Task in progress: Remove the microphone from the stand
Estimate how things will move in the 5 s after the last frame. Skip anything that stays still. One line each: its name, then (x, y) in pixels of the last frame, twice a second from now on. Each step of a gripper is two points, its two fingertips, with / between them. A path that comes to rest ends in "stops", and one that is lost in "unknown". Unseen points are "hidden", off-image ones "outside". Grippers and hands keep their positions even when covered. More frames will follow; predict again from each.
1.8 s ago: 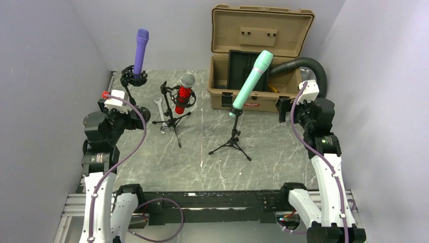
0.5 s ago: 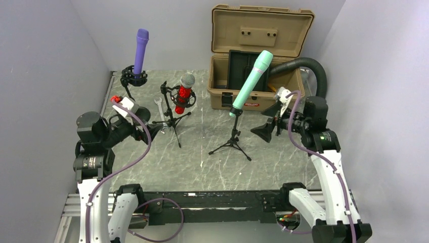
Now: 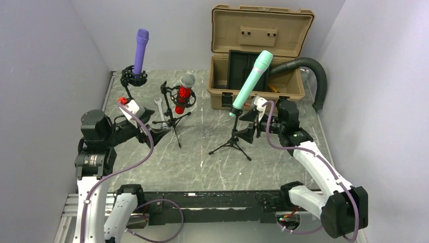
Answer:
robot's left gripper: (155, 111)/(169, 128) (176, 109)/(186, 127) (210, 116)/(216, 137) (230, 115)/(234, 131) (237, 119)/(238, 131) (241, 120)/(241, 124) (240, 123)/(240, 125) (240, 127)/(240, 129) (241, 128)/(241, 129) (242, 125)/(242, 127) (238, 128)/(238, 130)
robot's right gripper: (234, 133)/(239, 119) (231, 132)/(238, 117) (242, 132)/(251, 118) (250, 127)/(261, 114) (252, 127)/(263, 114) (252, 123)/(263, 109) (251, 115)/(262, 101) (251, 95)/(257, 85) (249, 83)/(251, 77) (244, 80)/(244, 78) (245, 77)/(245, 76)

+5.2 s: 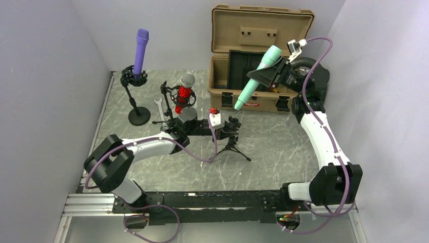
mint green microphone: (258, 77) (266, 75) (269, 98) (272, 120) (275, 143) (274, 147) (272, 151) (268, 152) stops
robot's left gripper: (238, 131)/(238, 133) (236, 127)/(236, 129) (233, 125)/(233, 126) (233, 124)/(233, 126) (233, 124)/(233, 126) (233, 123)/(233, 125) (232, 123)/(233, 125) (232, 123)/(232, 124) (232, 123)/(232, 124) (231, 124)/(232, 125) (229, 127)/(229, 130)
robot's right gripper: (248, 73)/(249, 72) (254, 73)/(258, 71) (261, 104)/(267, 102) (265, 129)/(271, 128) (268, 142)/(275, 142) (267, 147)/(273, 146) (265, 152)/(271, 151) (263, 153)/(272, 151) (260, 151)/(273, 149) (260, 126)/(274, 120) (237, 122)/(244, 109)

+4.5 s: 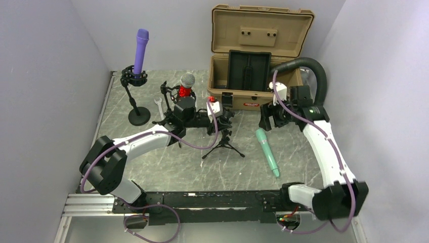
black tripod stand with clip: (225, 137) (223, 138) (222, 139) (222, 139) (222, 137) (223, 130) (223, 130) (223, 128) (224, 123) stops
robot's left gripper: (231, 124)/(232, 126) (229, 127)/(229, 131) (228, 121)/(228, 140) (223, 118)/(224, 138) (222, 120)/(223, 138) (223, 122)/(224, 137) (227, 128)/(227, 135) (228, 131)/(228, 133) stops
robot's right gripper: (259, 125)/(274, 118) (236, 123)/(243, 109) (224, 126)/(228, 111) (219, 124)/(221, 113) (219, 120)/(220, 116) (220, 109)/(221, 104) (220, 108)/(221, 104) (222, 111)/(226, 97) (225, 123)/(230, 109) (227, 124)/(230, 116) (229, 120)/(230, 118)

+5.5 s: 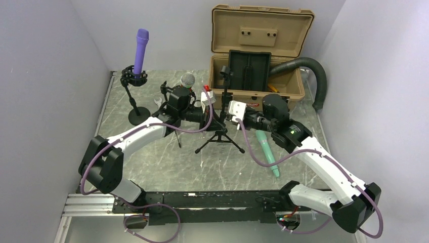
black tripod stand with clip: (222, 117) (222, 131) (224, 134) (226, 134) (227, 132) (227, 133) (229, 135) (229, 137) (227, 141) (227, 143) (222, 135)
robot's left gripper: (226, 128)/(226, 129) (228, 134)/(228, 135) (228, 132)/(228, 133) (232, 133)/(232, 134) (234, 132)/(234, 133) (234, 132)/(234, 134) (230, 133)/(230, 139) (224, 127)/(224, 141) (220, 133)/(219, 148) (219, 135)/(218, 149) (217, 134)/(216, 150)
robot's right gripper: (227, 116)/(228, 113) (236, 120)/(243, 102) (237, 124)/(242, 108) (231, 124)/(234, 112) (228, 126)/(230, 117) (228, 124)/(229, 120) (228, 126)/(229, 122) (225, 121)/(226, 117) (223, 135)/(225, 129) (224, 138)/(227, 129) (222, 134)/(223, 130)

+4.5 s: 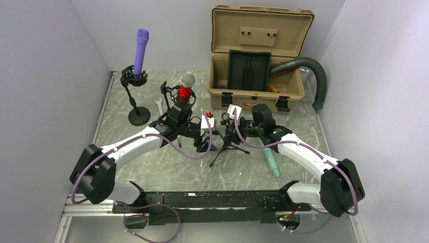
black tripod stand with clip: (227, 143) (221, 135) (216, 126) (212, 119) (212, 119) (211, 118) (209, 115) (208, 113) stops
robot's left gripper: (219, 135)/(218, 150) (216, 135)/(215, 150) (210, 137)/(208, 152) (208, 138)/(206, 154) (207, 140)/(204, 157) (206, 141)/(204, 158) (205, 142)/(202, 159) (197, 140)/(196, 158) (187, 136)/(188, 153) (170, 127)/(176, 142) (151, 107)/(163, 118)
robot's right gripper: (224, 137)/(227, 130) (222, 134)/(223, 130) (214, 116)/(216, 112) (209, 110)/(211, 107) (209, 112)/(210, 109) (207, 114)/(209, 111) (204, 111)/(205, 107) (205, 107)/(206, 104) (205, 111)/(212, 100) (211, 114)/(219, 100) (217, 120)/(226, 104)

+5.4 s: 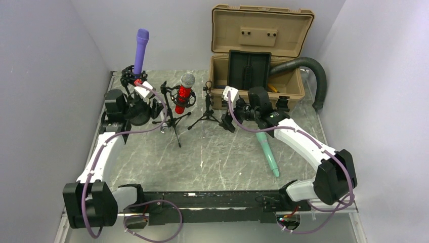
red microphone with silver head: (184, 93) (184, 93) (183, 93) (182, 99) (180, 103) (184, 110) (197, 119) (212, 116) (219, 115) stops
black tripod stand with shock mount: (174, 112) (174, 112) (173, 111) (172, 117) (170, 123) (172, 129) (183, 135) (200, 133) (206, 131) stops
robot's left gripper: (156, 95)/(166, 104) (162, 90)/(169, 97) (170, 95)/(171, 96) (169, 102)/(169, 102) (166, 106)/(166, 107) (168, 112)/(169, 113) (183, 118)/(183, 119) (199, 115)/(199, 115) (207, 114)/(207, 114) stops
robot's right gripper: (219, 124)/(227, 108) (221, 125)/(228, 109) (222, 125)/(229, 109) (224, 124)/(231, 107) (224, 124)/(231, 108) (224, 125)/(231, 108) (232, 116)/(241, 101) (235, 122)/(240, 104) (224, 120)/(227, 102) (216, 121)/(218, 106) (216, 116)/(217, 108)

